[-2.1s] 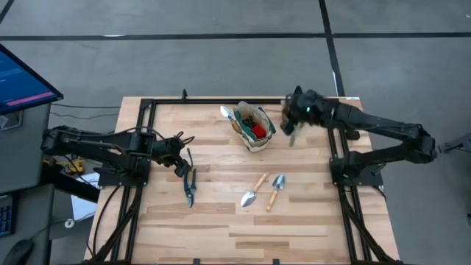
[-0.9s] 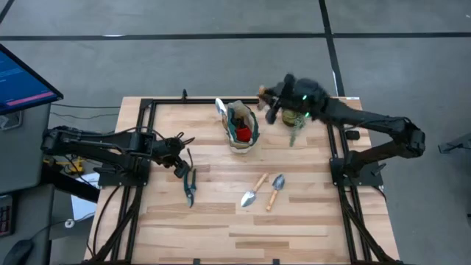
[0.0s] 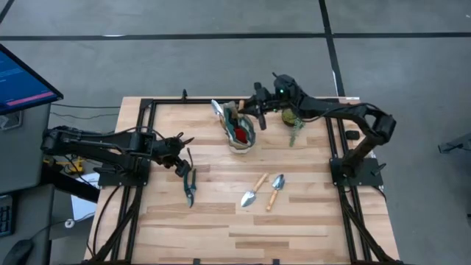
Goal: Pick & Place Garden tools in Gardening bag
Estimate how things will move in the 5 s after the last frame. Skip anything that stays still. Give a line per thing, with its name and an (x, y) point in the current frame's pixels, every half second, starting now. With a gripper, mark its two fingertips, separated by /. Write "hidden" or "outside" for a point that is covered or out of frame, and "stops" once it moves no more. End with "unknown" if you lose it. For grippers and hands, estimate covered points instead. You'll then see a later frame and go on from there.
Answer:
wooden-handled hand rake: (241, 112) (249, 111) (257, 109) (249, 116) (250, 117) (251, 122) (253, 126) stops
robot's left gripper: (183, 163)/(191, 169) (183, 163)/(192, 169) (184, 160)/(192, 167) (184, 158)/(193, 163) (185, 158)/(194, 161) (185, 157)/(195, 159) (185, 157)/(195, 159) (186, 156)/(196, 158) stops
robot's right gripper: (237, 111)/(237, 108) (251, 88)/(251, 85) (257, 104)/(256, 101) (247, 113)/(246, 111) (250, 115)/(250, 113) (248, 123)/(247, 121) (249, 126)/(247, 121) (259, 114)/(259, 103) (288, 140)/(297, 135) (276, 171)/(288, 171) (268, 195)/(280, 196)

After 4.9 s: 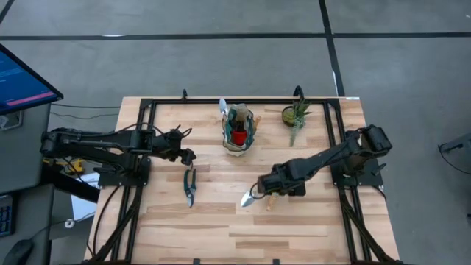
narrow wooden-handled trowel: (275, 192) (274, 193) (273, 154) (273, 115) (272, 77) (254, 89) (245, 100) (243, 104) stops
robot's left gripper: (187, 153)/(196, 157) (187, 153)/(197, 157) (187, 152)/(197, 155) (188, 151)/(197, 155) (189, 149)/(198, 152) (189, 146)/(199, 149) (190, 144)/(200, 147) (190, 142)/(200, 144) stops
robot's right gripper: (269, 193)/(281, 194) (270, 193)/(279, 193) (274, 186)/(276, 186) (278, 138)/(281, 138) (268, 79)/(269, 77) (249, 90)/(249, 89) (243, 98)/(243, 96) (242, 104)/(242, 102) (242, 106)/(242, 104) (242, 109)/(242, 102) (242, 107)/(242, 98)

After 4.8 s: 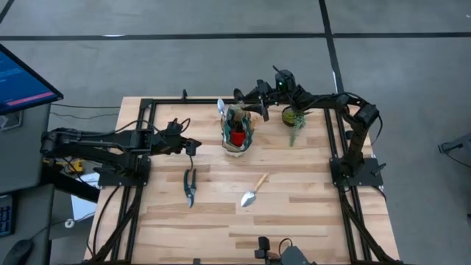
narrow wooden-handled trowel: (241, 105) (238, 104) (237, 104) (237, 104) (237, 104) (237, 104) (237, 105) (235, 107) (237, 98) (254, 69) (266, 73)
robot's right gripper: (243, 108)/(242, 99) (242, 110)/(242, 102) (246, 103)/(246, 96) (236, 85)/(237, 76) (231, 83)/(231, 77) (230, 92)/(230, 86) (229, 101)/(228, 96) (232, 99)/(232, 99) (233, 91)/(233, 91) (245, 61)/(245, 61) (295, 36)/(295, 36)

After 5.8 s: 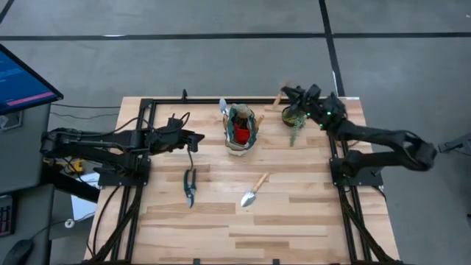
narrow wooden-handled trowel: (280, 95) (266, 94) (254, 99) (250, 105) (248, 109) (247, 112) stops
robot's right gripper: (284, 87)/(284, 87) (262, 85)/(262, 85) (254, 91)/(254, 91) (251, 97)/(251, 97) (249, 100)/(249, 100) (248, 104)/(248, 104) (248, 106)/(248, 106) (247, 106)/(249, 103) (253, 94)/(257, 88) (239, 90)/(239, 90) (241, 98)/(241, 98)

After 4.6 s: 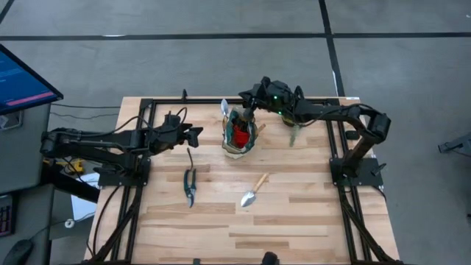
wide wooden-handled trowel: (254, 191) (254, 191) (254, 191) (254, 191) (254, 191) (254, 191) (254, 191) (255, 191) (261, 191) (266, 191) (271, 181)
robot's left gripper: (193, 124)/(203, 127) (193, 124)/(203, 128) (193, 123)/(203, 127) (189, 120)/(196, 127) (189, 123)/(193, 131) stops
robot's right gripper: (239, 93)/(239, 93) (241, 99)/(241, 99) (250, 90)/(251, 88) (268, 152)/(269, 143) (266, 187)/(263, 177) (264, 183)/(263, 174) (259, 182)/(267, 180) (261, 174)/(269, 175) (258, 182)/(266, 182) (264, 181)/(267, 181) (265, 169)/(267, 168)

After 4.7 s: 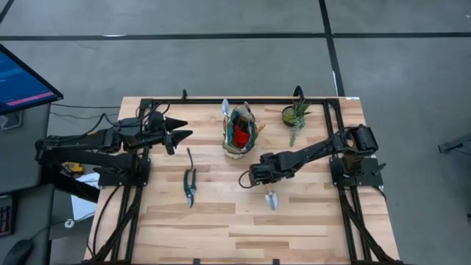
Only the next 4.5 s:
wide wooden-handled trowel: (269, 191) (273, 174) (270, 148) (262, 142) (254, 136) (248, 136) (245, 139) stops
robot's right gripper: (264, 179)/(266, 178) (268, 159)/(270, 158) (265, 140)/(266, 138) (260, 126)/(261, 124) (250, 134)/(252, 132) (248, 132)/(249, 130) (243, 134)/(244, 132) (240, 137)/(241, 135) (238, 141)/(241, 134) (240, 137)/(245, 126)

